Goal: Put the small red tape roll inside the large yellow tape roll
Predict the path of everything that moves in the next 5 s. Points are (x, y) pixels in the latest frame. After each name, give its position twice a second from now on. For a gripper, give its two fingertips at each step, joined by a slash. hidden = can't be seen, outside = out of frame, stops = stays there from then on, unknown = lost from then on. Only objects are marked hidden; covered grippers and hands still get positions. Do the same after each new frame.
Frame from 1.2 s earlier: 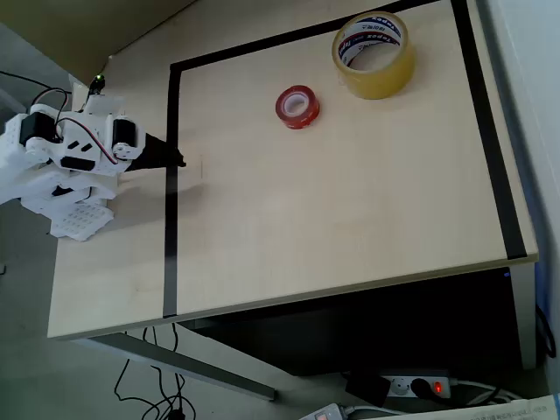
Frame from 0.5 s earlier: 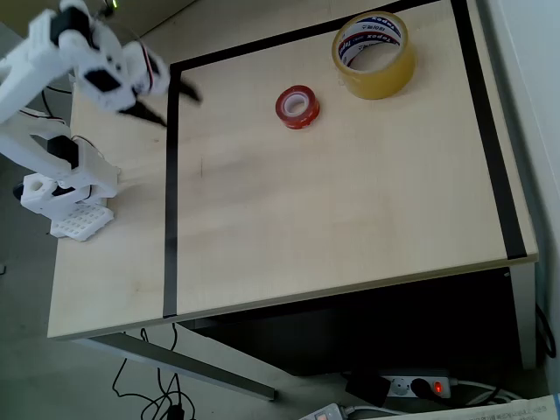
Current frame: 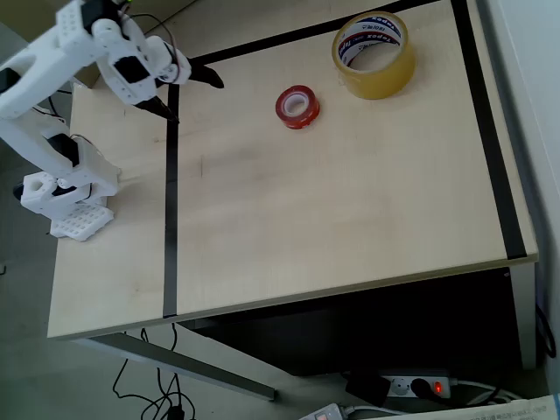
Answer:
small red tape roll: (297, 107) (297, 107) (297, 107) (288, 113) (275, 124) (289, 92) (317, 35) (356, 40) (378, 61) stops
gripper: (180, 117)/(222, 91) (211, 121)/(251, 93) (242, 126)/(280, 97) (263, 136)/(300, 111) (261, 136)/(267, 132) (260, 122)/(266, 117) (311, 39)/(314, 31) (329, 54)/(334, 44) (308, 88)/(313, 80) (222, 120)/(222, 120) (163, 124)/(163, 124)

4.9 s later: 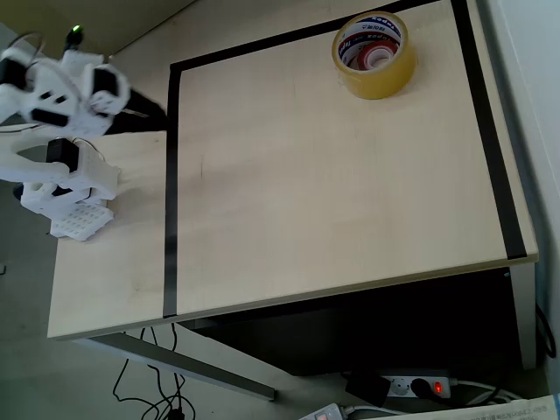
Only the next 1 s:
gripper: (173, 122)/(173, 122) (145, 140)/(145, 140) (172, 162)/(172, 162)

